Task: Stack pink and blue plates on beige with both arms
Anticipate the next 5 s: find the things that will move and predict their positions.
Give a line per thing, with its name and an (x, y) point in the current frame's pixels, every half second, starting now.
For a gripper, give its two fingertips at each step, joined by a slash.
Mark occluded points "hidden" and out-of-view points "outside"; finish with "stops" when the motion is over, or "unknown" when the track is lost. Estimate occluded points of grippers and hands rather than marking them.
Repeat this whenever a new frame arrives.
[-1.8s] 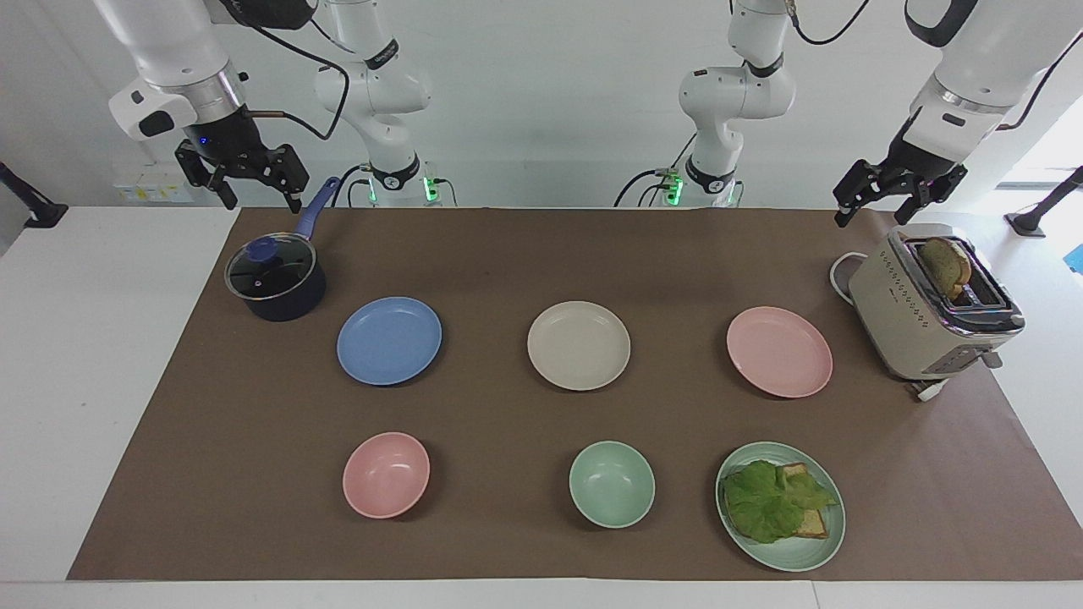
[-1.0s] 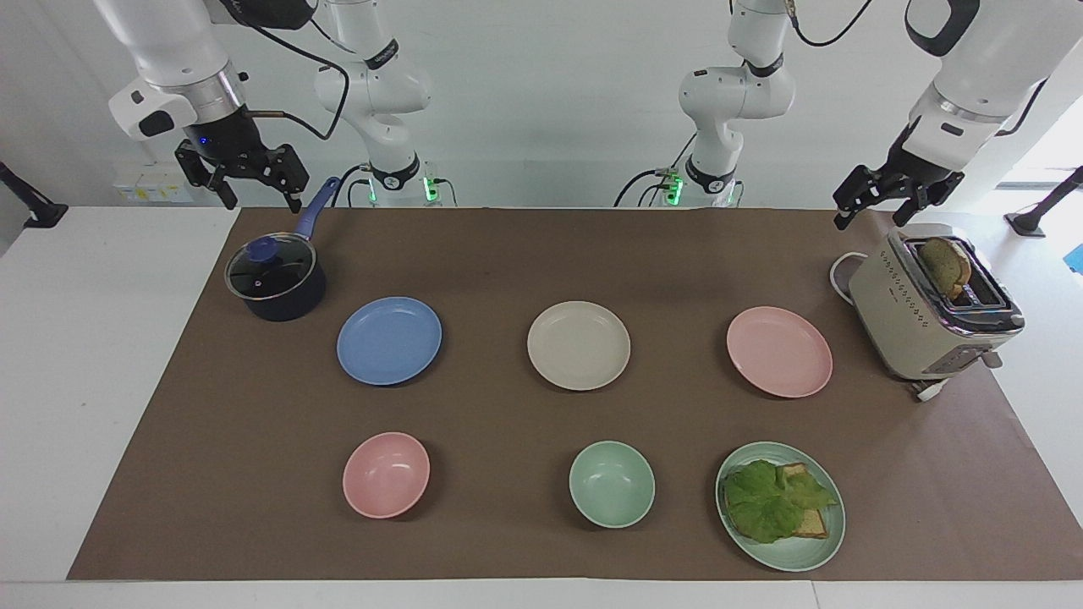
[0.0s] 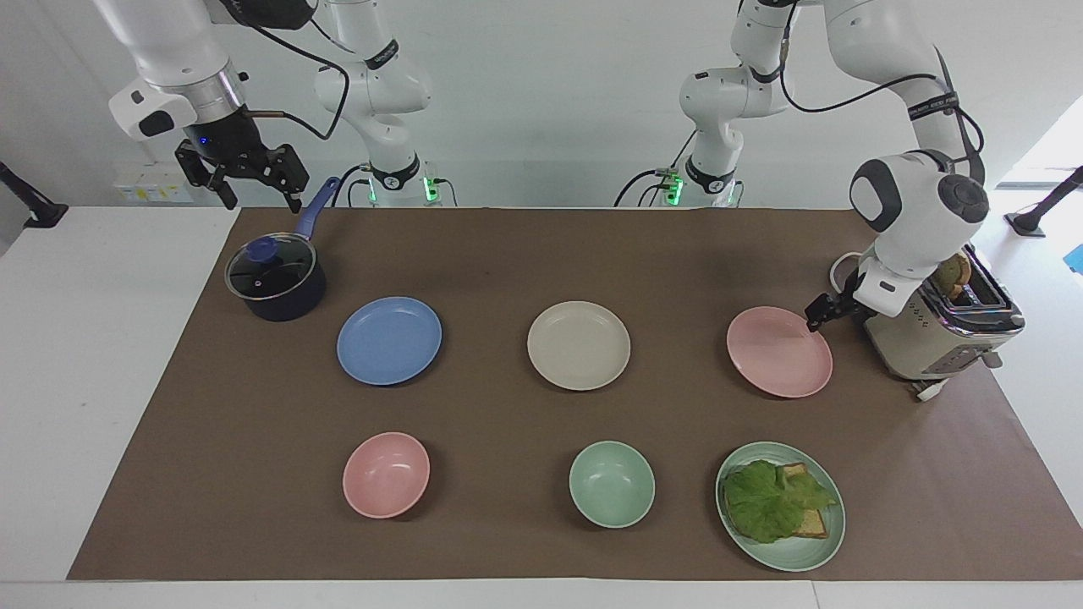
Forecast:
pink plate: (780, 352) (779, 352) (778, 352) (750, 347) (677, 340) (621, 337) (580, 340) stops
robot's left gripper: (804, 341)/(845, 335) (803, 341)/(838, 335) (816, 339)/(819, 338) (805, 331)/(807, 331) (724, 331)/(726, 331) (651, 326)/(653, 326) (626, 330)/(628, 330) (621, 334)/(634, 333) (634, 340)/(675, 338) (769, 343)/(817, 340) (828, 297)/(886, 293)

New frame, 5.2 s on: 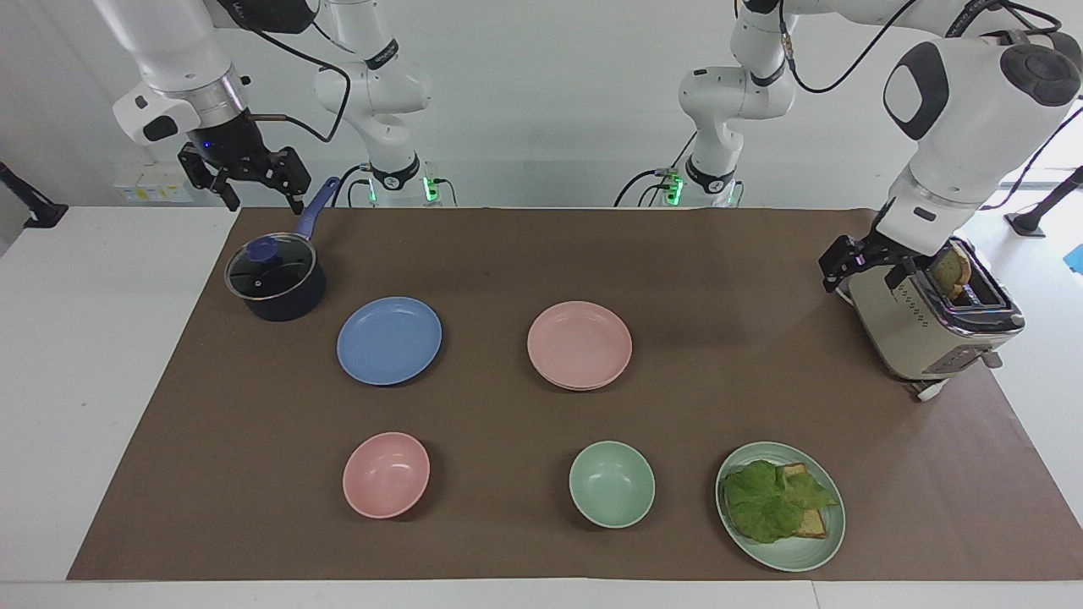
robot's left gripper: (834, 281)/(892, 277) (841, 232)/(900, 228) stops
robot's right gripper: (237, 206)/(297, 210) (237, 206)/(297, 210) (237, 206)/(297, 210) (237, 206)/(297, 210) (237, 206)/(297, 210) (238, 206)/(297, 209) (237, 206)/(297, 209) (248, 229)/(306, 232) (276, 287)/(329, 284) (301, 330)/(349, 325) (317, 337)/(359, 329)

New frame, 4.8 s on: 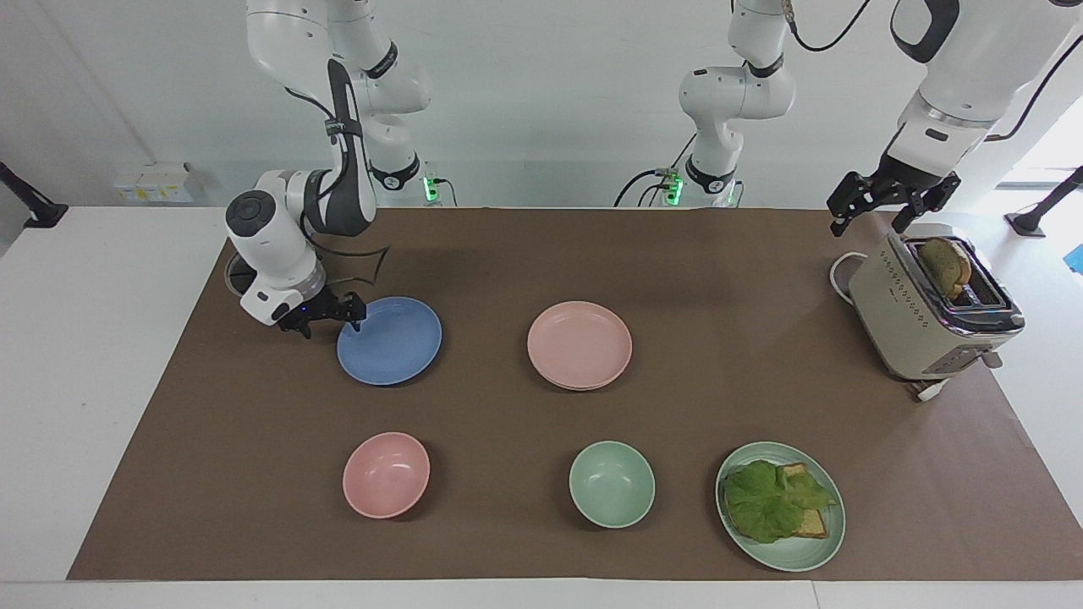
blue plate: (389, 340) (388, 340) (386, 336) (397, 323) (463, 319) (531, 330) (568, 334) (583, 336) stops
robot's right gripper: (310, 335)/(355, 328) (326, 338)/(354, 333) (337, 337)/(341, 336) (330, 327)/(332, 326) (405, 316)/(407, 315) (493, 326)/(495, 326) (524, 325)/(526, 325) (533, 329)/(535, 329) (530, 330)/(534, 330) (507, 332)/(547, 332) (433, 351)/(482, 351)

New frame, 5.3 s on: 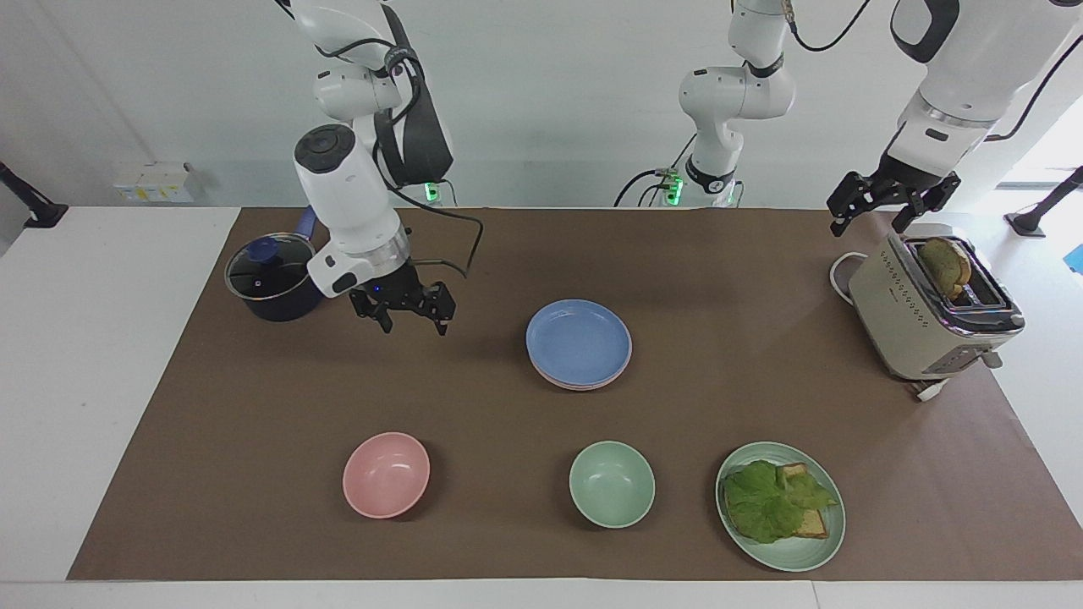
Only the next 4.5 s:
robot's right gripper: (391, 329)/(441, 331) (330, 306)/(381, 310) (264, 279)/(318, 282) (232, 218)/(293, 223) (233, 202)/(295, 206) (239, 206)/(300, 210) (241, 204)/(302, 208) (244, 202)/(305, 206) stops

